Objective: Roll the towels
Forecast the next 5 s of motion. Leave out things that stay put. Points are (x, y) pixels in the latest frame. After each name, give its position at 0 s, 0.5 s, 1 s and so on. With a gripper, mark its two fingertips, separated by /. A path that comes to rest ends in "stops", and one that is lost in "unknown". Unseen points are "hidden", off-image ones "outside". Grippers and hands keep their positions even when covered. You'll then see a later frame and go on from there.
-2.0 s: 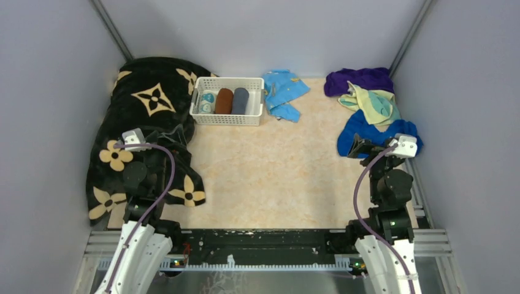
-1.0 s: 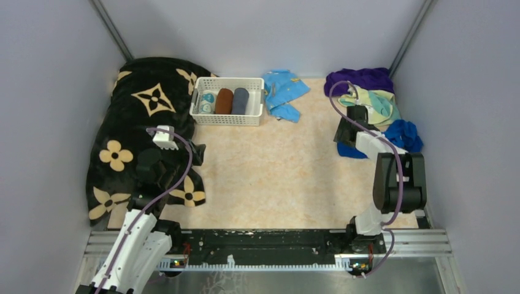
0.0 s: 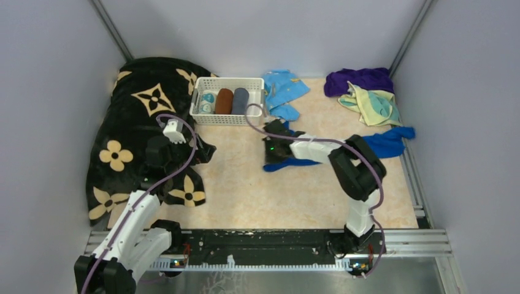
dark blue towel: (337, 149) (295, 154) (290, 156) (291, 158) (291, 158) (291, 158) (291, 158) (288, 158) (288, 159) (289, 159) (297, 145)
robot's left gripper: (196, 148)/(214, 147) (206, 154)/(223, 154) (213, 174)/(231, 171) (212, 179)/(228, 175) (216, 182)/(223, 180) (220, 180)/(224, 178) (221, 181)/(221, 181) (213, 168)/(213, 168) (203, 167)/(203, 167) (201, 166)/(201, 166) (197, 164)/(197, 164)
robot's right gripper: (266, 163)/(267, 163) (239, 158)/(245, 156) (290, 158)/(302, 158) (299, 154)/(311, 154) (302, 156)/(314, 156) (303, 156)/(315, 156) (309, 153)/(322, 154) (347, 157)/(357, 164) (355, 164)/(363, 171) (361, 165)/(361, 165) (369, 107)/(369, 108)

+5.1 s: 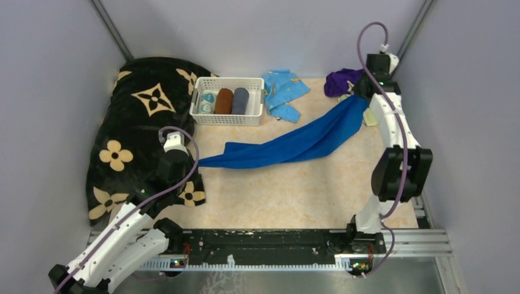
dark blue towel: (300, 141) (276, 136) (321, 145) (288, 145) (287, 145) (287, 145) (284, 144) (278, 141) (272, 143) (271, 167) (285, 174)
robot's left gripper: (197, 163)/(197, 163) (196, 154)/(196, 154) (192, 149)/(192, 149) (204, 152)/(204, 152) (203, 151)/(203, 151) (201, 150)/(201, 150) (200, 150)/(200, 150) (194, 147)/(194, 147) (172, 115)/(172, 115) (155, 136)/(155, 136) (196, 138)/(196, 138)
robot's right gripper: (357, 91)/(357, 91) (356, 85)/(356, 85) (379, 71)/(379, 71) (334, 119)/(342, 120) (347, 157)/(356, 161) (343, 169)/(349, 172) (343, 170)/(350, 173) (349, 169)/(349, 169) (389, 123)/(389, 123) (398, 141)/(399, 141) (376, 140)/(376, 140)

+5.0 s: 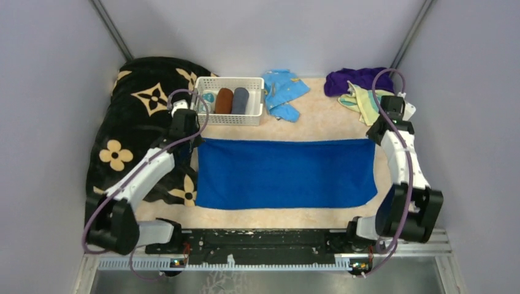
dark blue towel: (285, 174) (284, 159) (286, 155) (288, 153) (290, 153) (288, 159) (288, 163) (289, 164) (290, 164) (292, 159) (291, 157)
robot's left gripper: (196, 137)/(196, 137) (204, 115)/(204, 115) (204, 120)/(204, 120) (204, 118)/(204, 118) (204, 115)/(204, 115) (200, 127)/(200, 127) (198, 148)/(198, 148) (198, 166)/(198, 166) (199, 162)/(199, 162) (204, 127)/(204, 127) (205, 123)/(205, 123)
robot's right gripper: (376, 140)/(376, 140) (371, 127)/(372, 127) (375, 133)/(375, 133) (384, 130)/(384, 130) (386, 127)/(386, 128) (385, 146)/(385, 146) (385, 171)/(385, 172) (382, 186)/(382, 186) (384, 176)/(384, 177) (386, 138)/(386, 139) (384, 130)/(385, 131)

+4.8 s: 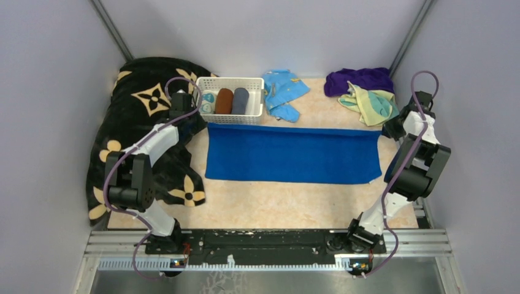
dark blue towel: (292, 155) (291, 159) (290, 163) (292, 166) (292, 167) (292, 167) (293, 168) (294, 170) (294, 171) (294, 171) (292, 165)
robot's left gripper: (205, 125)/(205, 125) (204, 130)/(204, 130) (201, 157)/(201, 157) (203, 167)/(203, 167) (204, 170)/(204, 170) (206, 178)/(206, 178) (204, 176)/(204, 176) (205, 180)/(205, 180) (202, 182)/(207, 177) (208, 151)/(214, 147) (217, 155)/(222, 153)
robot's right gripper: (383, 134)/(384, 134) (382, 144)/(382, 145) (386, 166)/(386, 167) (390, 176)/(390, 177) (389, 181)/(389, 181) (390, 180)/(390, 181) (392, 179)/(392, 180) (392, 185)/(392, 185) (390, 182)/(396, 190) (376, 150)/(389, 162) (367, 148)/(379, 160)

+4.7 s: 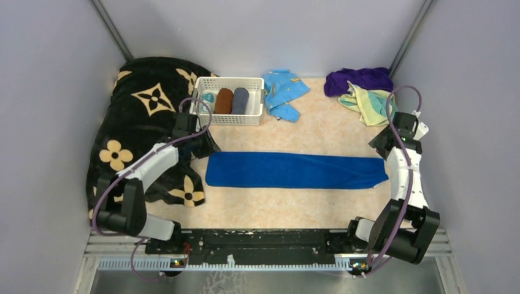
dark blue towel: (294, 171) (291, 162) (287, 154) stops
robot's left gripper: (214, 152)/(220, 150) (217, 153)/(221, 151) (206, 145)/(210, 143) stops
robot's right gripper: (376, 148)/(389, 160) (359, 153)/(372, 164) (351, 131)/(361, 140) (362, 131)/(375, 142) (358, 148)/(367, 161) (361, 128)/(366, 137) (367, 144)/(372, 152) (357, 133)/(363, 138) (366, 147)/(372, 151) (366, 150)/(373, 154) (373, 162)/(377, 164)

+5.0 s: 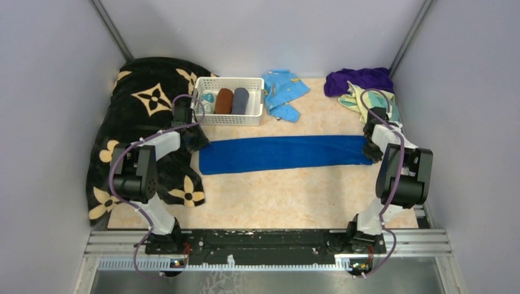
robot's left gripper: (205, 146)/(209, 143) (205, 146)/(209, 143) (205, 146)/(209, 143) (205, 146)/(209, 143) (205, 146)/(209, 143) (205, 146)/(209, 143) (205, 145)/(209, 143) (205, 145)/(210, 142) (207, 139)/(214, 135) (206, 158)/(213, 156) (195, 139)/(208, 136)
robot's right gripper: (372, 160)/(376, 162) (374, 147)/(381, 153) (370, 132)/(377, 137) (369, 136)/(374, 139) (367, 136)/(370, 139) (370, 132)/(371, 132) (371, 129)/(371, 129) (367, 125)/(373, 129) (348, 141)/(356, 147) (362, 153)/(371, 161) (370, 131)/(380, 137)

